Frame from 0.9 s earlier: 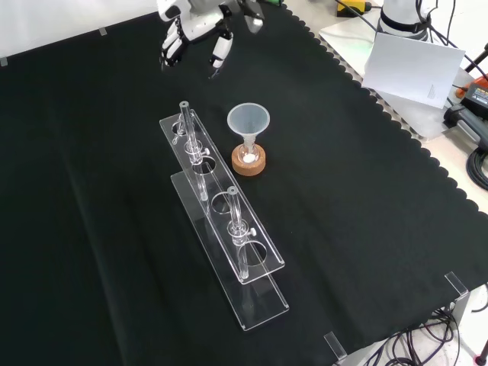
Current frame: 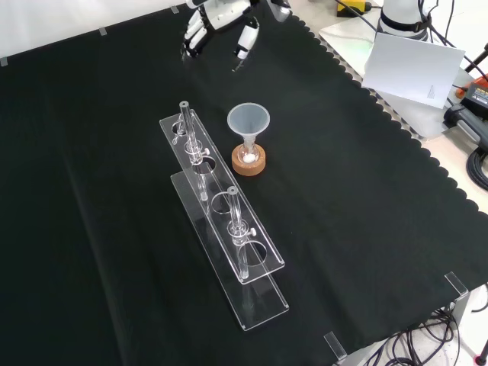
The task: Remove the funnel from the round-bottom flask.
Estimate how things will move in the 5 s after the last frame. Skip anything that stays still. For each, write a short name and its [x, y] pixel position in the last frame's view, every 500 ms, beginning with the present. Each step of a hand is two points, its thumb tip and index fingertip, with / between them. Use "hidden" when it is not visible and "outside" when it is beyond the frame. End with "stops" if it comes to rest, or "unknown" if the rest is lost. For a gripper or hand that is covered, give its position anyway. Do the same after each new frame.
white five-fingered robot hand: [234, 71]/[185, 61] [251, 82]/[198, 77] [266, 91]/[202, 83] [282, 110]/[218, 109] [288, 124]/[225, 128] [285, 128]/[224, 136] [280, 129]/[221, 138] [279, 126]/[223, 136] [283, 125]/[223, 133] [279, 127]/[220, 135] [281, 132]/[222, 140]

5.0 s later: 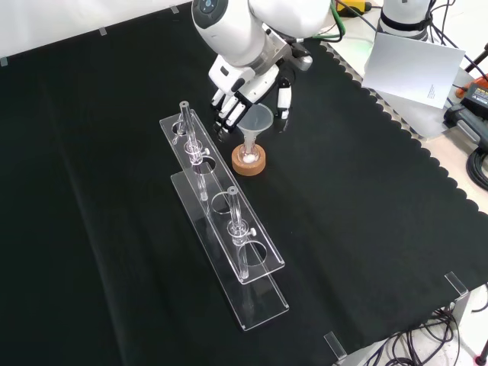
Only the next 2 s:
translucent plastic funnel: [252, 124] [252, 122] [249, 114] [247, 100] [245, 90]
white five-fingered robot hand: [281, 132]/[222, 140] [278, 131]/[227, 136] [275, 125]/[228, 128] [273, 112]/[225, 114] [271, 104]/[222, 105]

